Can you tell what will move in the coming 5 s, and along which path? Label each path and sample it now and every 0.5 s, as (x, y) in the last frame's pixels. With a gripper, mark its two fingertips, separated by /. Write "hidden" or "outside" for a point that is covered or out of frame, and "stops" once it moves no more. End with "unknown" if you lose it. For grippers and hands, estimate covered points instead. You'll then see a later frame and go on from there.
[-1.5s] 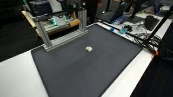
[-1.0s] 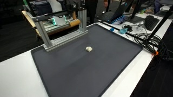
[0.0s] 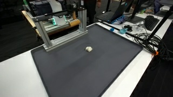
wooden dough roller: (75, 19) (75, 19) (75, 19) (75, 19) (75, 19) (77, 19) (79, 18) (83, 16) (87, 19) (89, 21) (93, 28)
gripper: outside (70, 0)/outside (69, 5)/(78, 4) (68, 7)/(77, 6) (69, 8)/(76, 7) (71, 8)/(75, 7) (73, 6)/(78, 5) (77, 2)/(82, 1) (82, 4)/(87, 3) (84, 6)/(89, 6) (91, 12)/(95, 12)

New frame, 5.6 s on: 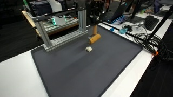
wooden dough roller: (95, 34) (93, 38) (91, 42) (90, 45) (89, 44) (90, 45) (90, 45) (86, 42) (83, 41) (86, 42) (88, 43)
gripper: (93, 21)/(97, 20) (88, 30)/(93, 29) (87, 34)/(92, 32) (88, 35)/(92, 33) (87, 34)/(91, 33) (90, 36)/(94, 34) (88, 35)/(93, 34) (85, 34)/(89, 33) (83, 33)/(88, 31) (86, 30)/(90, 28) (87, 34)/(91, 32)

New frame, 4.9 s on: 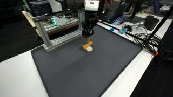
wooden dough roller: (88, 43) (91, 44) (94, 46) (94, 45) (91, 41) (90, 43) (90, 46) (91, 46) (89, 44) (87, 41) (85, 38)
gripper: (87, 34)/(91, 32) (90, 35)/(94, 33) (93, 38)/(97, 36) (90, 32)/(94, 29) (90, 29)/(91, 26) (91, 33)/(92, 30) (91, 37)/(92, 34) (93, 37)/(94, 34) (87, 38)/(88, 35) (85, 39)/(85, 35) (86, 26)/(85, 23)

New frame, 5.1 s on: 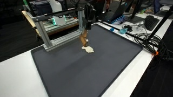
wooden dough roller: (85, 37) (85, 38) (88, 43) (86, 46) (88, 45) (91, 43) (92, 41) (89, 38) (90, 40) (90, 43) (88, 45)
gripper: (88, 25)/(86, 23) (89, 28)/(86, 25) (91, 32)/(88, 29) (90, 36)/(87, 33) (92, 35)/(88, 33) (95, 33)/(91, 31) (96, 32)/(92, 30) (93, 27)/(89, 25) (94, 31)/(90, 28) (95, 34)/(91, 32) (94, 35)/(91, 32)

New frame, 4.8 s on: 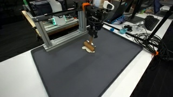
wooden dough roller: (90, 44) (85, 46) (82, 48) (85, 42) (87, 39) (88, 40) (89, 41) (90, 44) (90, 45) (89, 45) (89, 39)
gripper: (94, 34)/(91, 32) (92, 36)/(89, 33) (88, 39)/(86, 36) (88, 32)/(86, 29) (93, 29)/(91, 26) (92, 30)/(92, 28) (92, 32)/(93, 30) (95, 33)/(95, 31) (96, 37)/(95, 34) (95, 37)/(95, 34) (92, 38)/(92, 35)

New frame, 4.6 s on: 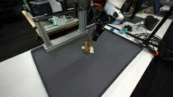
wooden dough roller: (89, 46) (89, 38) (90, 30) (89, 24) (86, 22) (82, 19) (79, 18) (77, 18) (76, 19) stops
gripper: (95, 37)/(95, 35) (92, 38)/(92, 35) (92, 25)/(94, 22) (88, 11)/(92, 9) (85, 11)/(88, 9) (78, 5)/(82, 4) (74, 5)/(79, 4) (72, 7)/(77, 6) (72, 7)/(76, 6) (68, 7)/(75, 5) outside

